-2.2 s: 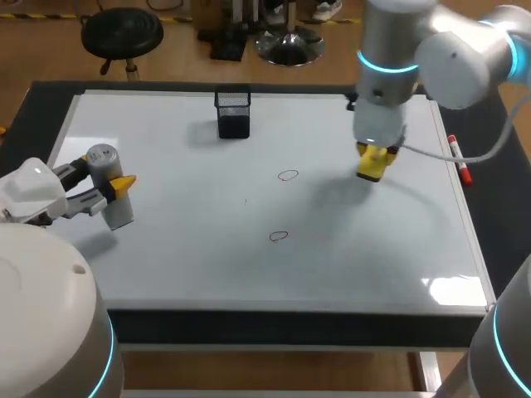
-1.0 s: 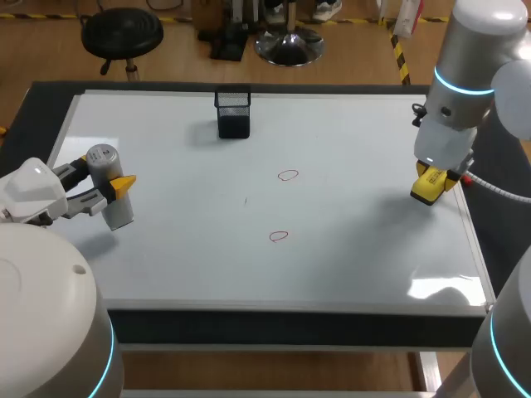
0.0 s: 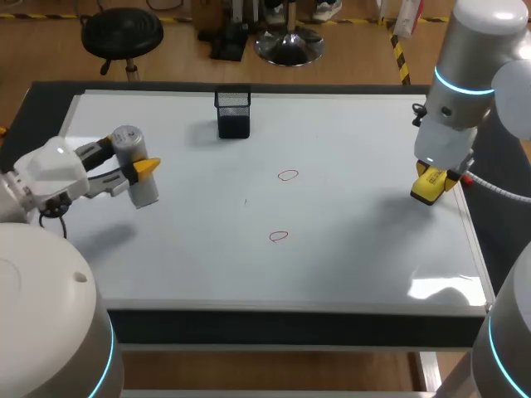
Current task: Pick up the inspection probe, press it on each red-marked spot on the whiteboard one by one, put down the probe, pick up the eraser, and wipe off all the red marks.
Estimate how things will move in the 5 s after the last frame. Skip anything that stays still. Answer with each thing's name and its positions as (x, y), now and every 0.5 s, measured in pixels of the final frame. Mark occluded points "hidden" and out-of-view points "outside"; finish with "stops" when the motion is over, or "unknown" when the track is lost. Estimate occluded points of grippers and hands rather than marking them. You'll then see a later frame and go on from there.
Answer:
gray cylindrical probe: (135, 167) (177, 146) (222, 138) (256, 135) (276, 138) (283, 141) (287, 142) (288, 143) (289, 141) (291, 136) (289, 111)
robot's left gripper: (140, 147) (183, 128) (230, 118) (266, 117) (287, 123) (293, 127) (297, 128) (298, 128) (299, 128) (301, 119) (300, 95)

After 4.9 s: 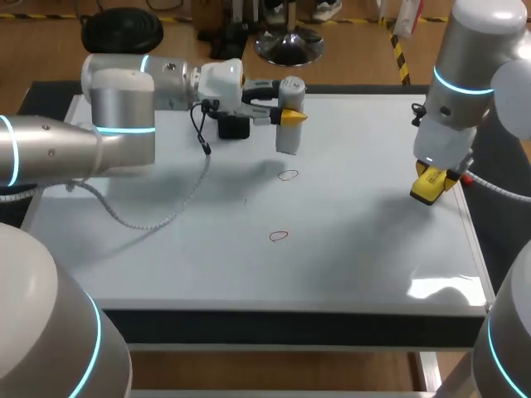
gray cylindrical probe: (290, 115) (285, 87) (281, 62) (279, 49) (281, 45) (282, 44) (282, 44) (282, 44) (282, 44) (282, 44) hidden
yellow whiteboard eraser: (432, 182) (432, 182) (432, 182) (432, 182) (432, 182) (432, 182) (417, 179) (374, 176) (328, 173) (290, 171) (282, 173)
robot's left gripper: (300, 100) (293, 64) (292, 45) (289, 32) (291, 28) stops
robot's right gripper: (435, 180) (435, 180) (435, 180) (435, 180) (435, 180) (435, 180) (423, 176) (371, 171) (319, 168) (286, 167) (278, 170)

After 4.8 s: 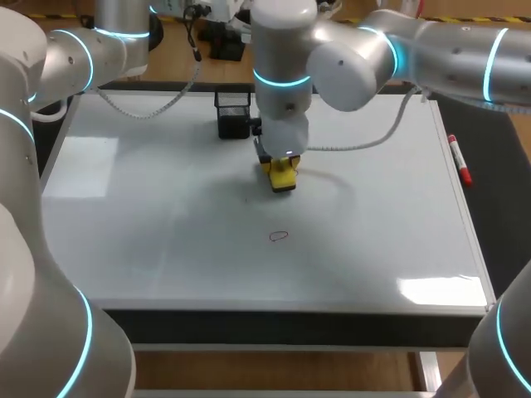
gray cylindrical probe: hidden hidden hidden hidden (282, 44) (282, 44) (282, 44) (282, 44) (282, 44) (283, 49) (283, 68)
yellow whiteboard eraser: (281, 172) (282, 174) (297, 172) (315, 168) (334, 163) (376, 161) (404, 167) (414, 171) stops
robot's left gripper: (293, 28) (293, 28) (293, 28) (293, 28) (293, 28) (293, 28) (293, 28) (293, 28) (293, 28) (293, 29) (297, 42)
robot's right gripper: (280, 168) (281, 170) (297, 170) (320, 170) (332, 161) (376, 155) (411, 164) (418, 169) stops

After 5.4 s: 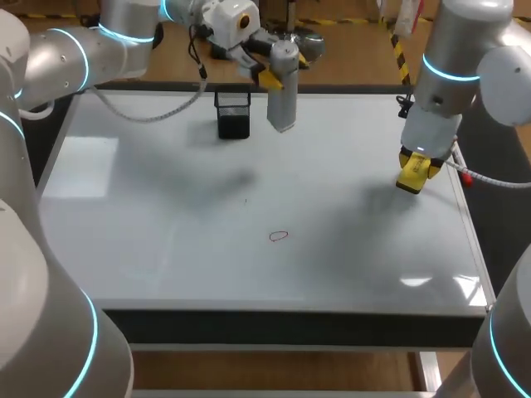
gray cylindrical probe: (283, 86) (277, 125) (281, 161) (283, 174) (284, 187) (285, 201) (286, 201) (281, 200) stops
robot's left gripper: (293, 71) (287, 112) (291, 150) (291, 174) (291, 186) (297, 191) (297, 193) (290, 193) stops

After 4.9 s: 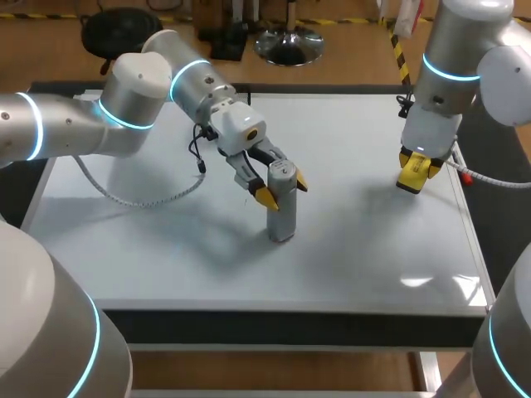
gray cylindrical probe: (281, 200) (278, 197) (249, 163) (213, 135) (180, 119) (155, 111) stops
yellow whiteboard eraser: (415, 172) (415, 172) (415, 172) (415, 172) (415, 172) (415, 172) (415, 172) (411, 176) (377, 201) (334, 219) (292, 234)
robot's left gripper: (290, 194) (287, 189) (257, 154) (218, 126) (181, 106) (159, 100) stops
robot's right gripper: (418, 169) (418, 169) (418, 169) (418, 169) (418, 169) (418, 169) (418, 169) (416, 171) (378, 195) (331, 219) (291, 227)

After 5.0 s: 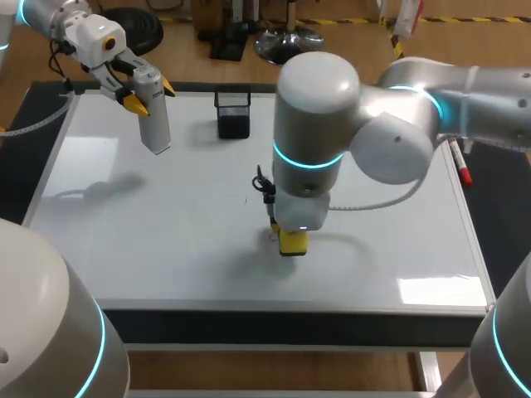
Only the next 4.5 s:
yellow whiteboard eraser: (292, 234) (275, 236) (275, 237) (282, 232) (293, 223) (305, 215) (311, 206) (312, 196) (314, 171) (310, 152)
robot's right gripper: (291, 227) (274, 230) (272, 231) (282, 230) (302, 227) (305, 214) (311, 197) (312, 196) (316, 165) (306, 142)

